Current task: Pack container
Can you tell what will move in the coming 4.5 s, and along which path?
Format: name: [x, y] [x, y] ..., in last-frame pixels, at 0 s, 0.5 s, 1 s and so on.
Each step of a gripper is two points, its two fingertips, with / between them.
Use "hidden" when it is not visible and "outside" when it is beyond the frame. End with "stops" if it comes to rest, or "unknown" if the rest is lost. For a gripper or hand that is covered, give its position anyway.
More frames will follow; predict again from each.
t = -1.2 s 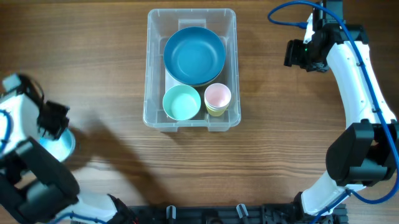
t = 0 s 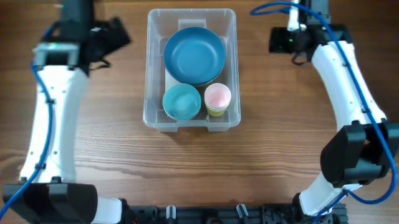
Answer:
robot's left gripper: [98, 50]/[129, 35] [49, 54]/[85, 39] [72, 123]/[108, 113] [78, 132]/[113, 121] [78, 132]/[113, 121] [78, 132]/[113, 121] [78, 132]/[113, 122] [98, 116]/[133, 116] [104, 118]/[138, 120] [104, 118]/[138, 120]
robot's right gripper: [273, 43]/[297, 43] [284, 12]/[320, 16] [292, 102]/[328, 107] [288, 117]/[323, 122] [290, 112]/[327, 109] [272, 120]/[306, 111] stops

